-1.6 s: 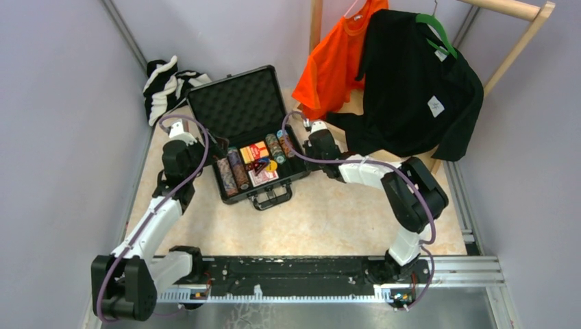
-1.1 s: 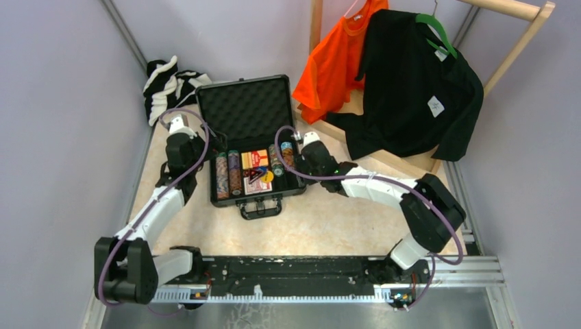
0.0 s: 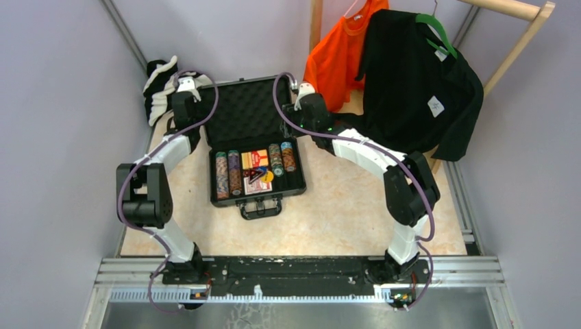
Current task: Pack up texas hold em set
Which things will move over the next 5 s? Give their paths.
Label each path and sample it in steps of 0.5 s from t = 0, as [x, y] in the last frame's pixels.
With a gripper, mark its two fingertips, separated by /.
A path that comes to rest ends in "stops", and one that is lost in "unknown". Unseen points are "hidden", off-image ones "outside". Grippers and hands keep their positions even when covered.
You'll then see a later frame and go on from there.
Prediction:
black poker set case: [252, 144] [254, 149] [255, 154] [257, 159] [260, 168] [263, 174] [265, 177] [268, 180] stops
robot's left gripper: [200, 111]/[202, 111] [196, 122]/[196, 122] [194, 135]/[194, 135] [205, 146]/[205, 146] [209, 160]/[209, 160] [232, 191]/[235, 191] [260, 212]/[263, 216] [256, 190]/[263, 204] [275, 185]/[284, 188] [262, 179]/[274, 180] [263, 177]/[276, 178]
robot's right gripper: [281, 127]/[293, 124] [281, 131]/[292, 128] [289, 132]/[301, 129] [291, 136]/[304, 134] [295, 133]/[308, 130] [292, 133]/[305, 130] [291, 130]/[304, 127] [289, 133]/[302, 131] [304, 172]/[311, 171] [287, 212]/[290, 211] [283, 225]/[286, 224]

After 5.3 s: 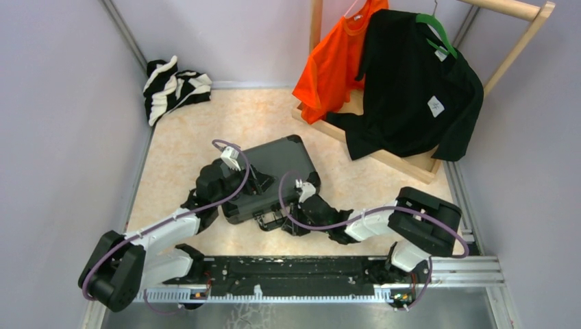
robot's left gripper: [263, 177]/[276, 179] [263, 177]/[275, 179] [262, 177]/[274, 179] [263, 176]/[275, 178] [262, 177]/[275, 179] [264, 175]/[277, 177] [265, 174]/[278, 176] [265, 174]/[279, 176] [260, 175]/[276, 179] [253, 177]/[270, 178] [243, 177]/[262, 175]
robot's right gripper: [282, 227]/[284, 226] [271, 215]/[274, 214] [277, 210]/[280, 210] [278, 207]/[281, 206] [278, 206]/[281, 204] [277, 197]/[277, 197] [272, 209]/[272, 209] [274, 214]/[274, 214] [274, 213]/[274, 213] [279, 207]/[279, 206] [278, 204]/[278, 204]

